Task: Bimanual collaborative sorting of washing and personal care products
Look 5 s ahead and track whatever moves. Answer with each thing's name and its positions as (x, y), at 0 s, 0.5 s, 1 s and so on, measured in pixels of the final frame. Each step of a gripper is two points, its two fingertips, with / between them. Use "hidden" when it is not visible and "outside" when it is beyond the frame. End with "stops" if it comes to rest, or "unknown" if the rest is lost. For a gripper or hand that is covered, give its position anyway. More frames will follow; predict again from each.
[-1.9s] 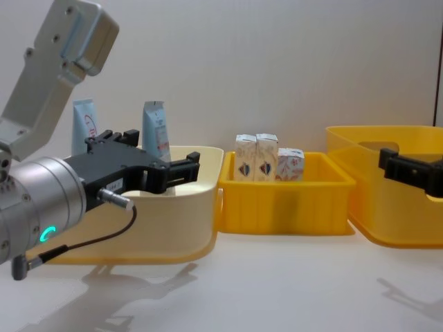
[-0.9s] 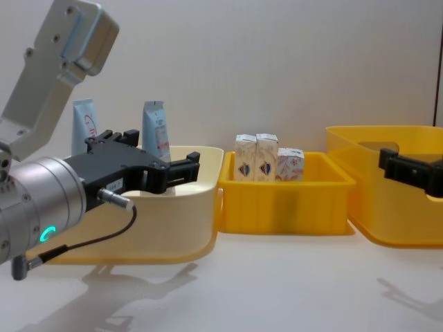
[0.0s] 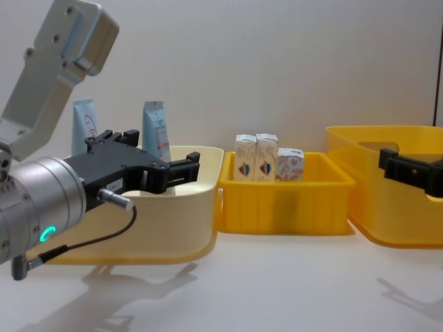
red floral-patterned box: (289, 181) (289, 181) (289, 181) (289, 181) (289, 181) (289, 181) (289, 181) (289, 181) (282, 181) (279, 181) (276, 171)
right gripper: (384, 158)/(442, 154) (374, 141)/(441, 136) (347, 124)/(410, 123) (313, 118)/(374, 117) (292, 128)/(351, 125) (274, 138)/(334, 135) (262, 149)/(322, 145) (253, 155)/(310, 151) (254, 156)/(292, 155) (259, 156)/(285, 155) (258, 144)/(282, 143)

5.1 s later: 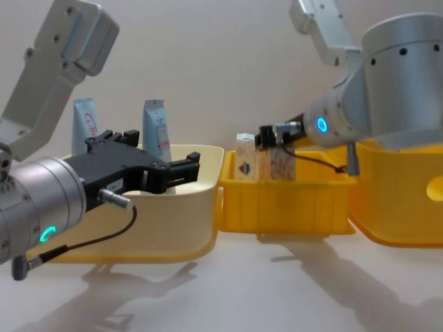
red floral-patterned box: (276, 169) (274, 114) (315, 41) (390, 40) (423, 81) (429, 135) (435, 188) stops
left gripper: (134, 137)/(195, 162) (134, 137)/(195, 162) (134, 137)/(195, 162) (134, 137)/(195, 162) (134, 137)/(195, 162) (134, 137)/(195, 162) (134, 137)/(195, 162) (134, 137)/(195, 162) (132, 137)/(194, 161) (120, 138)/(181, 160) (123, 138)/(182, 158)
right gripper: (258, 141)/(282, 140) (257, 85)/(281, 84) (299, 8)/(324, 8) (374, 12)/(400, 12) (400, 48)/(434, 47) (387, 88)/(438, 87) (374, 129)/(442, 127) (373, 105)/(441, 103) (375, 54)/(442, 53) (378, 19)/(442, 19) (379, 9)/(442, 10)

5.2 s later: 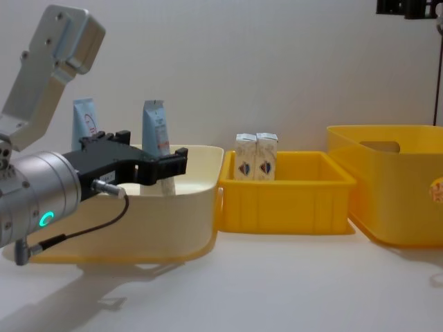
blue and white tube: (157, 167) (157, 167) (161, 167) (167, 167) (171, 167) (170, 162) (171, 126) (181, 50) (197, 0) (208, 0) (213, 0)
left gripper: (125, 138)/(183, 157) (131, 129)/(188, 148) (144, 123)/(195, 138) (157, 122)/(194, 131) (174, 124)/(188, 129) (174, 119)/(187, 123) (175, 80)/(188, 85) (177, 36)/(190, 40) outside outside outside
right gripper: (379, 5)/(442, 6) (379, 3)/(442, 5) (379, 3)/(442, 5) (379, 3)/(442, 4) (379, 3)/(442, 4) (379, 3)/(442, 4) (379, 3)/(442, 4) (372, 4)/(433, 2) (345, 10)/(399, 2) (310, 26)/(358, 8) (290, 34)/(338, 11)

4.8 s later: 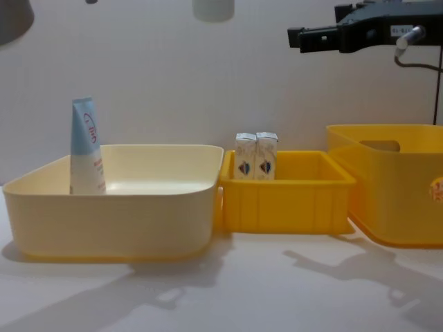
blue and white tube: (213, 0) (214, 0) (210, 0) (208, 0) (210, 0) (212, 0) (212, 1) (203, 3) (196, 3) stops
right gripper: (292, 38)/(339, 15) (287, 28)/(336, 6) (271, 37)/(316, 15) (256, 41)/(298, 20) (237, 39)/(278, 20) (219, 48)/(260, 28) (201, 50)/(243, 28) (186, 51)/(226, 30) (177, 52)/(211, 32) (175, 53)/(208, 33) (171, 58)/(202, 39)

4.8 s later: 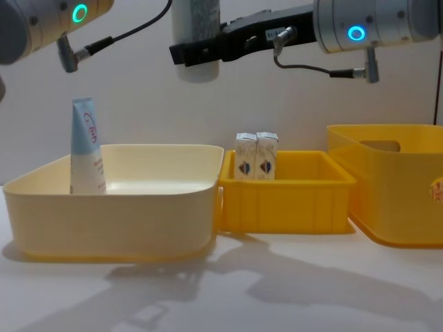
blue and white tube: (195, 4) (195, 6) (194, 7) (193, 7) (194, 7) (225, 4) (278, 0) (341, 0) (391, 15) (427, 65) (435, 139)
right gripper: (174, 55)/(206, 35) (167, 64)/(195, 46) (166, 61)/(189, 47) (166, 60)/(186, 47) (167, 60)/(188, 47) (199, 52)/(220, 40) (252, 41)/(275, 29) (316, 37)/(339, 26) (370, 64)/(395, 53) (405, 97)/(433, 87) (410, 129)/(440, 119)

